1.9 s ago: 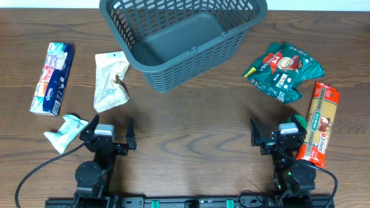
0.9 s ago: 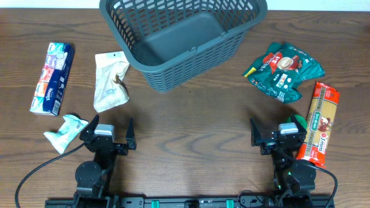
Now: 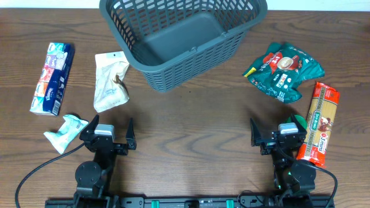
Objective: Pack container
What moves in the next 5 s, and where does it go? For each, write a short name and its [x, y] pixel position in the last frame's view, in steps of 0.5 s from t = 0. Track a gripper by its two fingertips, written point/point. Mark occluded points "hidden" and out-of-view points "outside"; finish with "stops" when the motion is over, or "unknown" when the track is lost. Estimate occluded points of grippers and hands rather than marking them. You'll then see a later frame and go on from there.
grey plastic basket: [182, 38] [182, 38] [182, 38] [182, 38] [182, 38] [182, 38] [182, 38] [182, 38] [183, 38] [187, 38] [196, 38]
left gripper: [97, 115]/[131, 118] [98, 114]/[131, 117] [71, 95]/[122, 94] [87, 63]/[120, 61] [113, 61]/[120, 62] [139, 67]/[146, 69] [160, 71]/[167, 74] [169, 68]/[176, 71] [171, 66]/[178, 69] [169, 63]/[176, 66] [160, 58]/[167, 61]
right gripper: [251, 118]/[292, 115] [251, 118]/[291, 115] [254, 100]/[298, 97] [248, 54]/[277, 47] [260, 19]/[267, 21] [256, 4]/[262, 8] [244, 4]/[248, 9] [239, 11]/[243, 16] [240, 15]/[244, 20] [240, 22]/[244, 26] [237, 32]/[241, 37]

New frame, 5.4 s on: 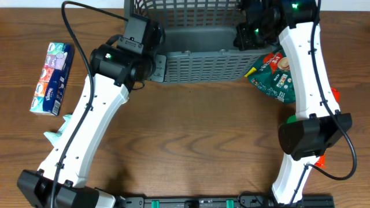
grey plastic basket: [203, 38] [202, 38] [201, 38] [201, 38] [201, 38] [201, 38] [201, 38] [201, 38] [198, 38] [192, 39] [189, 39]
left gripper: [154, 54]/[161, 57] [153, 53]/[159, 56] [152, 54]/[159, 56] [140, 54]/[147, 55] [121, 54]/[128, 54] [109, 54]/[117, 53] [109, 55]/[117, 53] [109, 55]/[117, 54] [109, 55]/[117, 54] [109, 55]/[117, 54] [95, 55]/[103, 53]
right gripper: [235, 40]/[239, 45] [233, 43]/[237, 48] [229, 34]/[233, 39] [252, 24]/[256, 28] [292, 17]/[297, 21] [310, 16]/[314, 20] [292, 19]/[296, 24] [279, 20]/[282, 26] [276, 21]/[278, 27] [270, 19]/[272, 26] [287, 21]/[292, 19]

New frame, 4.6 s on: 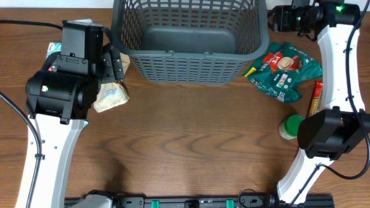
green coffee bag: [284, 72] [284, 72] [284, 72] [284, 72] [282, 72] [281, 72] [280, 72] [281, 69] [291, 28] [229, 14] [196, 27]
left gripper: [109, 55]/[117, 54] [92, 55]/[100, 53] [72, 55]/[80, 53] [50, 56]/[58, 53] [51, 56]/[60, 54] stops
right gripper: [268, 18]/[271, 25] [291, 22]/[298, 18] [314, 30]/[325, 16] [327, 55]/[343, 37] [301, 62]/[319, 46] [275, 70]/[295, 55] [273, 72]/[289, 59] [282, 69]/[291, 58] [299, 36]/[306, 24] [244, 24]/[249, 13] [205, 32]/[205, 20]

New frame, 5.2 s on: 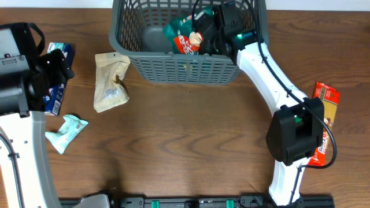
green coffee bag: [195, 36] [205, 40] stops
green-lidded jar: [293, 127] [293, 127] [293, 127] [293, 127] [293, 127] [293, 127] [291, 128] [291, 126] hidden [254, 3] hidden
right gripper: [198, 38]/[197, 25] [197, 40]/[200, 17] [281, 28]/[284, 8] [295, 61]/[307, 43] [298, 92]/[316, 80] [280, 111]/[301, 124] [280, 121]/[297, 135] [283, 105]/[299, 119] [284, 44]/[296, 52] [237, 19]/[254, 25] [227, 27]/[243, 36]

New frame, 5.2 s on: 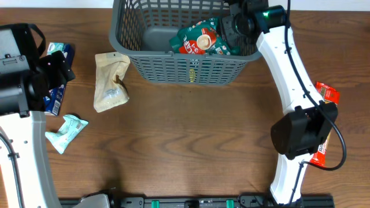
grey plastic basket: [188, 39] [191, 39] [195, 40] stops
red spaghetti packet: [318, 124] [318, 124] [318, 124] [318, 124] [318, 124] [318, 124] [318, 124] [317, 124] [317, 123] [315, 113] [310, 88]
right gripper: [223, 30]/[238, 40] [225, 30]/[240, 40] [221, 31]/[244, 37] [233, 14]/[251, 17] [314, 21]/[328, 9] [342, 86]/[356, 73] [327, 110]/[343, 99] [318, 113]/[334, 108] [311, 115]/[328, 116] [307, 107]/[324, 112] [305, 84]/[320, 88]

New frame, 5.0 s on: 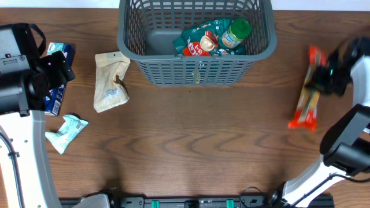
red spaghetti packet: [310, 88] [291, 28] [232, 21] [200, 38] [194, 58] [193, 63] stops
left gripper: [54, 59]/[62, 57] [54, 59]/[62, 57] [54, 59]/[62, 57] [54, 59]/[62, 57] [54, 59]/[62, 57] [54, 59]/[62, 57] [54, 60]/[62, 58] [69, 57]/[92, 56] [85, 66]/[113, 65] [100, 77]/[126, 77] [110, 78]/[121, 78]
right gripper: [305, 84]/[320, 88] [283, 12]/[301, 15] [232, 19]/[241, 13] [203, 42]/[208, 30] [197, 61]/[200, 48] [187, 41]/[185, 20] [278, 8]/[289, 5] [309, 21]/[323, 18] [304, 34]/[320, 30] [296, 41]/[313, 38] [296, 42]/[313, 39]

